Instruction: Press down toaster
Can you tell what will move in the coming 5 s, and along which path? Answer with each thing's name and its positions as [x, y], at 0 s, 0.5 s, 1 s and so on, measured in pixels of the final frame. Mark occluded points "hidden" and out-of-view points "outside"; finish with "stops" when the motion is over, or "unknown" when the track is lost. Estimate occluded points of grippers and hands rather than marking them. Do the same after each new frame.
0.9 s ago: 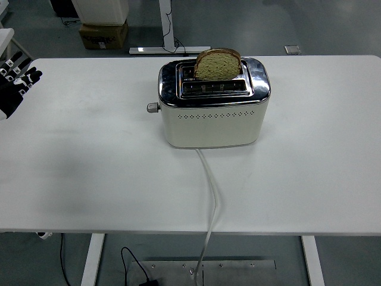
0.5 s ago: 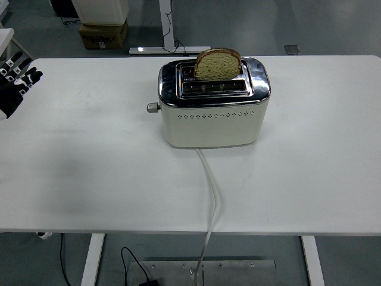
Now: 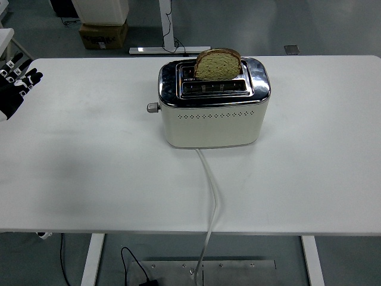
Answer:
black and white robot hand: [42, 74] [41, 74] [42, 75] [49, 53] [81, 105] [97, 137] [117, 143] [123, 145] [128, 147] [132, 150] [137, 154]

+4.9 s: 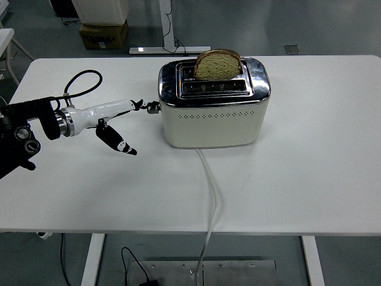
black and white robot hand: [136, 154] [137, 155] [134, 157] [131, 160] [127, 163] [114, 135] [104, 89] [91, 48] [74, 35] [62, 39] [56, 48]

